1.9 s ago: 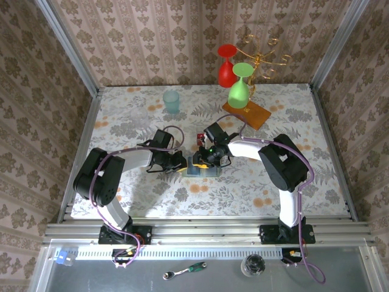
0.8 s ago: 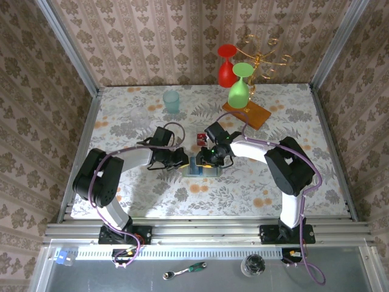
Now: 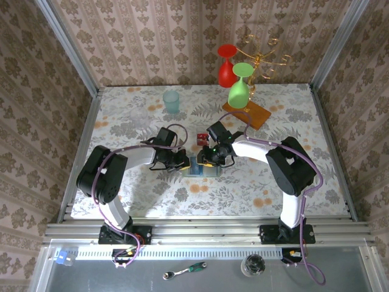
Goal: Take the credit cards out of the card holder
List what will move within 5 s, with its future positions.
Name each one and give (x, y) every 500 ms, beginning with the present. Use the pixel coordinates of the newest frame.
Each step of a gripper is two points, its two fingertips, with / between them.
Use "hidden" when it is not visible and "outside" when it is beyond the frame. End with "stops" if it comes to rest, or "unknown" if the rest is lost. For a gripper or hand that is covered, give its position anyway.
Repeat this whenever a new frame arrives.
blue credit card: (196, 166) (196, 166) (196, 166) (196, 166) (198, 166) (202, 165) (207, 164) (211, 158) (216, 149) (216, 137) (210, 127)
robot's left gripper: (189, 166)/(189, 166) (189, 166)/(189, 166) (189, 166)/(190, 166) (189, 166)/(190, 166) (189, 166)/(190, 166) (189, 166)/(190, 166) (190, 167)/(190, 167) (189, 165)/(189, 165) (187, 164)/(187, 164) (184, 164)/(184, 163) (180, 162)/(181, 162)
robot's right gripper: (199, 162)/(205, 164) (199, 163)/(204, 165) (199, 163)/(202, 165) (199, 164)/(202, 165) (202, 163)/(203, 164) (206, 162)/(207, 163) (211, 159)/(211, 159) (212, 156)/(213, 156) (217, 144)/(218, 144) (217, 135)/(217, 135) (210, 123)/(210, 123)

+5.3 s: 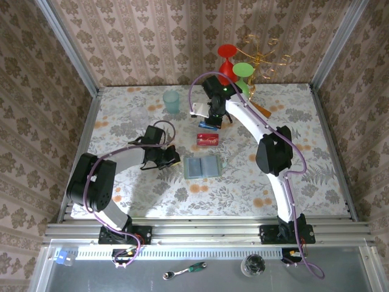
robot's left gripper: (179, 161)/(180, 161) (179, 161)/(179, 161) (179, 161)/(179, 161) (179, 161)/(179, 161) (183, 165)/(184, 165) stops
robot's right gripper: (209, 123)/(209, 123) (210, 126)/(210, 126) (211, 124)/(212, 119) (212, 123)/(214, 118) (213, 131)/(216, 127) (207, 146)/(212, 144) (204, 157)/(209, 157) (198, 159)/(203, 160) (195, 163)/(200, 164) stops

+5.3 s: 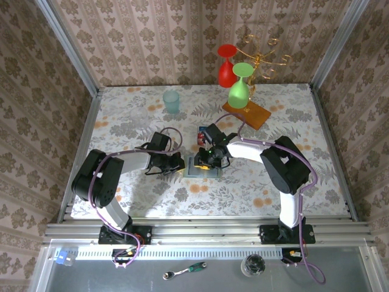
robot's left gripper: (184, 168)/(184, 167) (184, 168)/(184, 168) (183, 164)/(185, 162) (189, 162)/(193, 160) (190, 165)/(194, 163) (193, 163)/(196, 162) (195, 161)/(198, 160) (201, 159)/(204, 157) (208, 160)/(213, 158) (210, 159)/(215, 157) (204, 157)/(209, 155)
robot's right gripper: (196, 165)/(201, 167) (198, 167)/(203, 168) (199, 166)/(203, 168) (199, 166)/(203, 168) (199, 166)/(203, 167) (199, 166)/(203, 167) (203, 164)/(206, 166) (210, 159)/(214, 160) (215, 159)/(220, 161) (217, 160)/(221, 162) (212, 158)/(217, 160)

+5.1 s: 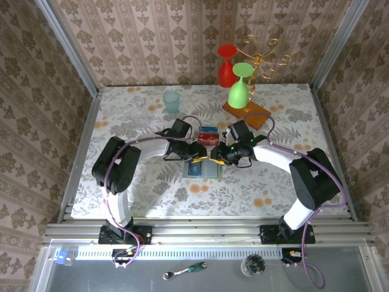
robot's left gripper: (202, 158)/(207, 156) (187, 161)/(191, 159) (187, 164)/(189, 162) (187, 166)/(188, 165) (187, 166)/(188, 166) (187, 167)/(188, 166) (187, 167)/(188, 166) (187, 164)/(188, 164) (190, 167)/(191, 167) stops
robot's right gripper: (210, 158)/(215, 160) (197, 160)/(202, 162) (195, 162)/(200, 164) (196, 162)/(200, 164) (197, 164)/(201, 166) (197, 165)/(201, 166) (200, 165)/(204, 166) stops

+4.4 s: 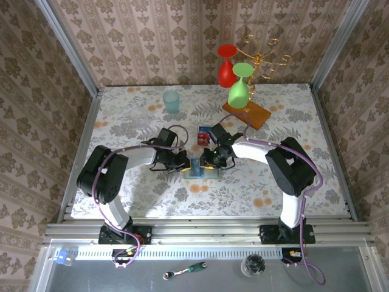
blue credit card: (197, 167) (197, 167) (197, 167) (197, 167) (200, 167) (205, 166) (207, 166) (207, 166) (207, 166) (212, 153) (217, 145)
robot's right gripper: (202, 165)/(206, 166) (200, 165)/(204, 166) (200, 165)/(204, 166) (201, 166)/(203, 166) (205, 164)/(206, 165) (211, 164)/(212, 164) (208, 162)/(210, 163) (206, 164)/(209, 164) (208, 164)/(209, 165) (213, 153)/(213, 153) (218, 144)/(219, 143)

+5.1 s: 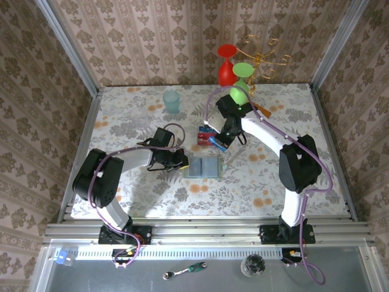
blue credit card: (218, 144) (215, 130) (210, 126) (209, 128) stops
robot's right gripper: (220, 143)/(220, 142) (217, 128)/(217, 128) (212, 123)/(213, 122) (213, 127)/(213, 124) (212, 128)/(213, 125) (210, 128)/(212, 127) (208, 146)/(210, 146) (200, 163)/(203, 164) (197, 166)/(201, 166) stops

